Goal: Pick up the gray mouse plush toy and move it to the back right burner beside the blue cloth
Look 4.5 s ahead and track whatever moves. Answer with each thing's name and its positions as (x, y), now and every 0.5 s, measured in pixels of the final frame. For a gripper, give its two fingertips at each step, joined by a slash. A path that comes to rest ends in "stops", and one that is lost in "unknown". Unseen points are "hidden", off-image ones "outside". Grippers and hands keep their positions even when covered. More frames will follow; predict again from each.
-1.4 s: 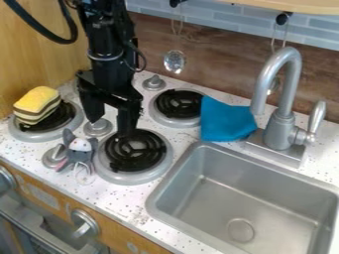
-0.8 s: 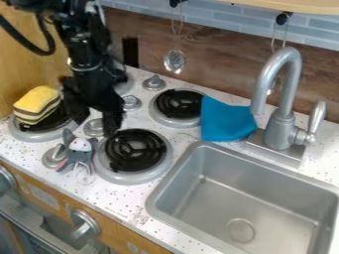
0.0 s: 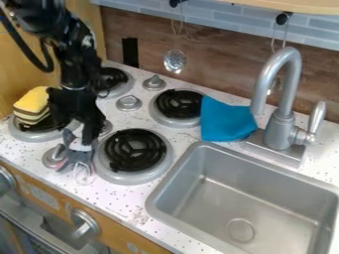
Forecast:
gray mouse plush toy: (79, 153) (78, 153) (77, 153) (75, 141) (73, 109) (97, 101) (120, 100) (138, 100) (153, 101) (166, 101)
black robot gripper: (60, 129)/(87, 144) (62, 143)/(86, 154) (65, 147)/(81, 154) (65, 136)/(79, 142) (63, 107)/(79, 113) (86, 98)/(100, 103) (109, 98)/(123, 102) (126, 98)/(143, 102) (139, 98)/(160, 103) (150, 98)/(174, 103)

